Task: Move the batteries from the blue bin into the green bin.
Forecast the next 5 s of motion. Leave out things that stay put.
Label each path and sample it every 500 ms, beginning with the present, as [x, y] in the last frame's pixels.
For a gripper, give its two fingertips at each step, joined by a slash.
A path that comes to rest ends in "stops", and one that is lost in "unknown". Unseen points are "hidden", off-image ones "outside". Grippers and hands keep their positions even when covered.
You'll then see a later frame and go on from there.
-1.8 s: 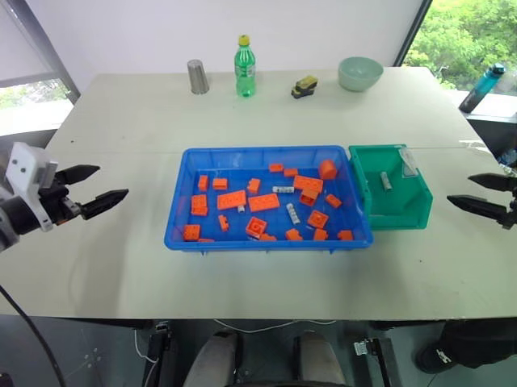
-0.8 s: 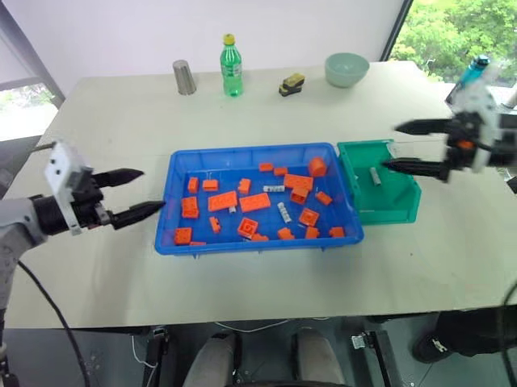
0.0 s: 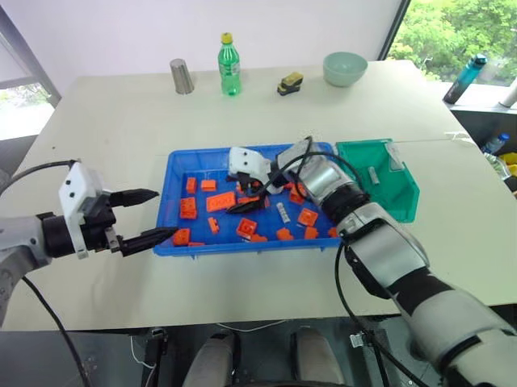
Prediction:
white battery: [229, 204] [228, 204] [225, 205] [223, 205] [224, 204] [225, 204] [246, 192] hidden hidden hidden hidden
white battery: [303, 220] [301, 219] [297, 219] [296, 219] [296, 219] hidden [295, 232] [305, 231] stops
white battery: [283, 212] [280, 212] [277, 212] [275, 212] [277, 212] [282, 214] [289, 217] stops
white battery: hidden hidden hidden [265, 189] hidden hidden hidden [275, 177] stops
long orange brick: [221, 202] [217, 199] [202, 197] [195, 197] [198, 199] [200, 198] [202, 198] stops
long orange brick: [253, 202] [251, 202] [248, 203] [246, 203] [247, 203] [258, 205] [271, 204] [275, 201] stops
square orange brick: [307, 217] [305, 217] [302, 216] [300, 216] [300, 216] hidden [317, 211] stops
small orange brick: [284, 235] [282, 235] [279, 235] [278, 235] [279, 235] [288, 234] [307, 233] [315, 233] stops
left gripper: [159, 193]/[179, 229] [158, 189]/[178, 223] [167, 186]/[187, 219] [173, 185]/[192, 218] [174, 185]/[192, 219] [176, 181]/[194, 215] [181, 181]/[200, 215] [187, 181]/[205, 214] [195, 181]/[211, 215] [206, 183]/[220, 219] [225, 187]/[235, 226]
right gripper: [225, 179]/[226, 211] [222, 187]/[220, 204] [213, 177]/[209, 201] [217, 178]/[210, 206] [229, 191]/[220, 216] [225, 196]/[221, 212] [244, 189]/[242, 196] [279, 188]/[272, 205] [297, 189]/[289, 216] [308, 198]/[296, 223] [314, 198]/[305, 224]

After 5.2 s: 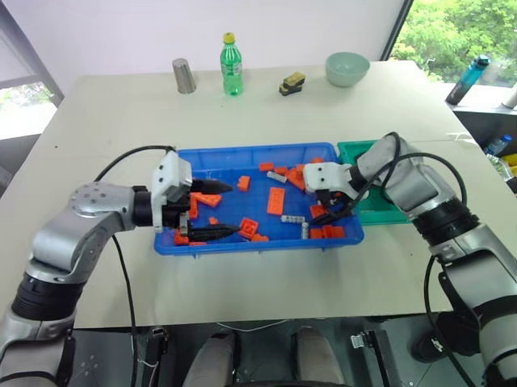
white battery: [305, 231] [305, 231] [305, 231] [304, 234] [295, 238] [284, 204] [376, 151] hidden hidden [363, 175] hidden
white battery: [292, 219] [292, 219] [292, 219] [292, 221] [290, 224] [292, 222] [295, 222] [296, 222] [296, 222] [297, 216] [306, 187]
small orange brick: [316, 233] [316, 233] [316, 233] [314, 237] [305, 241] [306, 241] stops
left gripper: [233, 189]/[242, 229] [232, 192]/[239, 232] [227, 193]/[235, 233] [226, 188]/[236, 227] [225, 185]/[235, 224] [225, 187]/[234, 227] [211, 184]/[221, 222] [214, 180]/[224, 218] [217, 179]/[227, 217] stops
right gripper: [317, 198]/[309, 224] [286, 198]/[309, 227] [285, 211]/[313, 228] [288, 221]/[315, 231] [291, 235]/[300, 236] [283, 195]/[288, 203] [378, 148]/[377, 158] [341, 161]/[340, 183] [305, 192]/[302, 219] [301, 203]/[299, 223] [313, 184]/[309, 193]

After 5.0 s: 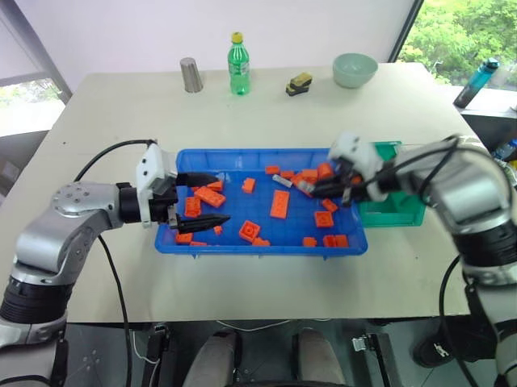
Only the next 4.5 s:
white battery: [306, 187] [367, 187] [376, 203] hidden hidden hidden hidden hidden [368, 199] [372, 201]
white battery: [282, 181] [280, 181] [282, 181] [280, 181] [278, 178] [279, 177] [308, 176] [344, 174] [380, 172] [382, 174]
long orange brick: [279, 204] [278, 204] [279, 204] [278, 204] [280, 206] [280, 206] [282, 208] [284, 212] [287, 215] [291, 215]
left gripper: [220, 179]/[231, 217] [225, 177]/[236, 214] [222, 177]/[233, 214] [211, 178]/[225, 214] [211, 177]/[225, 214] [212, 173]/[225, 210] [209, 174]/[223, 210] [206, 174]/[220, 210] [203, 175]/[217, 210] [186, 173]/[201, 206]
right gripper: [313, 184]/[309, 193] [381, 157]/[366, 173] [298, 150]/[288, 165] [272, 177]/[266, 193] [276, 167]/[265, 185] [279, 171]/[271, 184] [308, 170]/[300, 181] [344, 169]/[336, 177] [380, 168]/[372, 173] [420, 179]/[401, 197]

